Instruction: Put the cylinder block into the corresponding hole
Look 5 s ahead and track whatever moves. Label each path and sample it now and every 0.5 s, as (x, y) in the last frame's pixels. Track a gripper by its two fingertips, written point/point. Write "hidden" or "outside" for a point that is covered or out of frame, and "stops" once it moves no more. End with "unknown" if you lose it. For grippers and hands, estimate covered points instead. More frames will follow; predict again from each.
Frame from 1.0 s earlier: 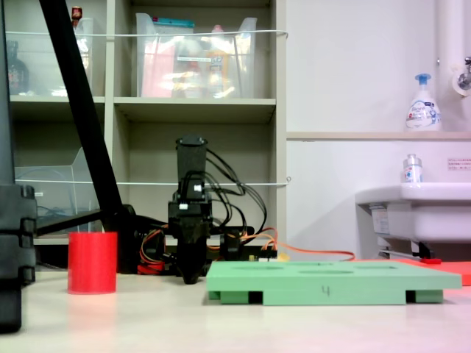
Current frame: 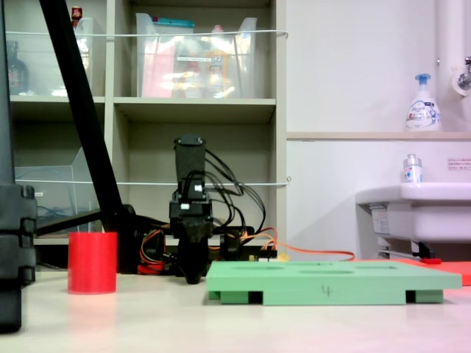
red cylinder block: (92, 263) (92, 263) (92, 263) (92, 263) (92, 263) (94, 263) (96, 263) (139, 154) (232, 163) (317, 207) (328, 243)
black robot gripper: (194, 283)/(191, 283) (161, 242)/(158, 241) (128, 201)/(126, 200) (122, 218)/(105, 219) (115, 247)/(84, 241) (112, 253)/(78, 247) (109, 253)/(76, 249) (161, 143)/(109, 146) (261, 153)/(203, 154) (350, 199)/(292, 195) (361, 235)/(305, 231)

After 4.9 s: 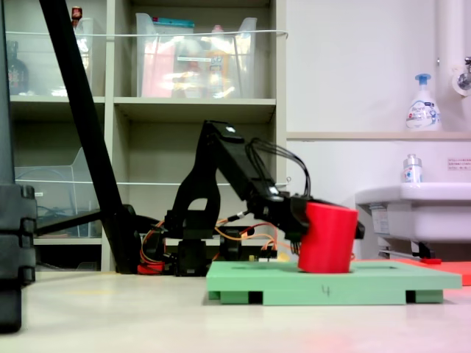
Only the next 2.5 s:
red cylinder block: (327, 239) (330, 257) (325, 265) stops
black robot gripper: (361, 231)/(304, 227) (364, 254)/(308, 249) (351, 254)/(293, 249) (241, 203)/(215, 201) (182, 217)/(176, 216) (192, 282)/(188, 282)

